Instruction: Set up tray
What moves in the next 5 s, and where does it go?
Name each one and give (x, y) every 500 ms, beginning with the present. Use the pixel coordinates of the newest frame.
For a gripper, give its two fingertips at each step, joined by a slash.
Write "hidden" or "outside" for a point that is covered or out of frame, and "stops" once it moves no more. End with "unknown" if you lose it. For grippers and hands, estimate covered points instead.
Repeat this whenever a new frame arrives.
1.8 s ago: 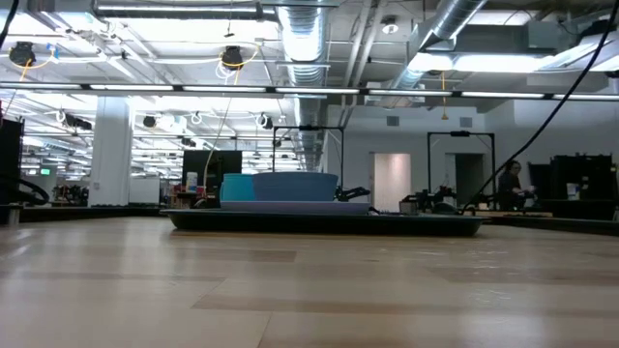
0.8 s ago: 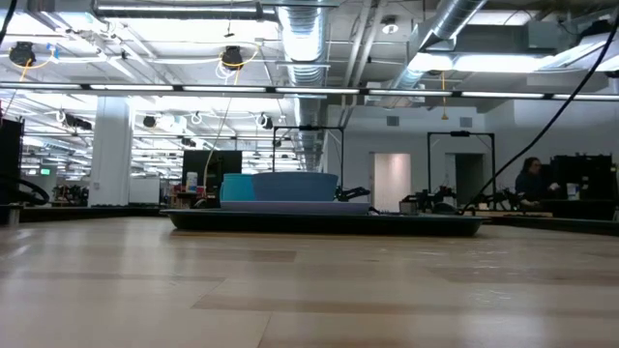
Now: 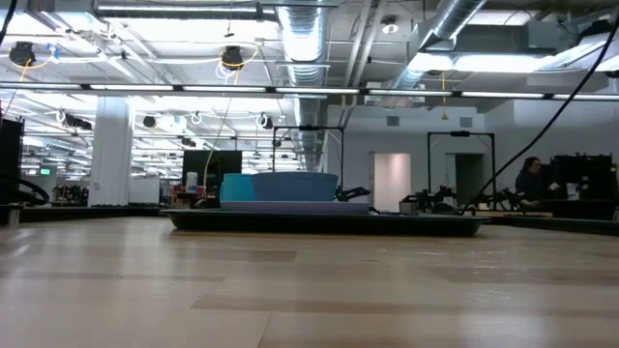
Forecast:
grey plastic knife: hidden hidden hidden hidden (403, 145) (417, 182) (419, 207) hidden hidden hidden hidden
robot's right gripper: outside outside outside (362, 18)/(362, 19) (382, 122)/(383, 123) (406, 188)/(407, 189) (411, 210)/(412, 210) (413, 223)/(414, 224) (414, 224)/(416, 225) (415, 225)/(420, 226) (409, 220)/(414, 222)

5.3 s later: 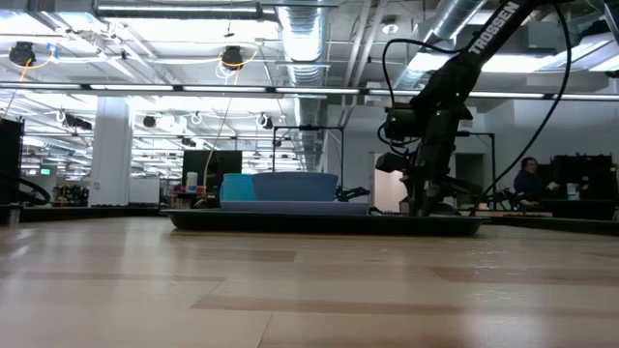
robot's left gripper: outside outside outside (184, 30)/(173, 9) (149, 24)/(134, 2) (157, 71)/(147, 52) (156, 70)/(146, 53) (156, 74)/(146, 57) (156, 81)/(145, 65) stops
robot's right gripper: (413, 221)/(420, 223) (404, 204)/(415, 208) (401, 112)/(407, 120) (418, 12)/(411, 24) (496, 9)/(481, 23) (526, 56)/(508, 70) (549, 56)/(526, 70) (558, 53)/(532, 67) stops

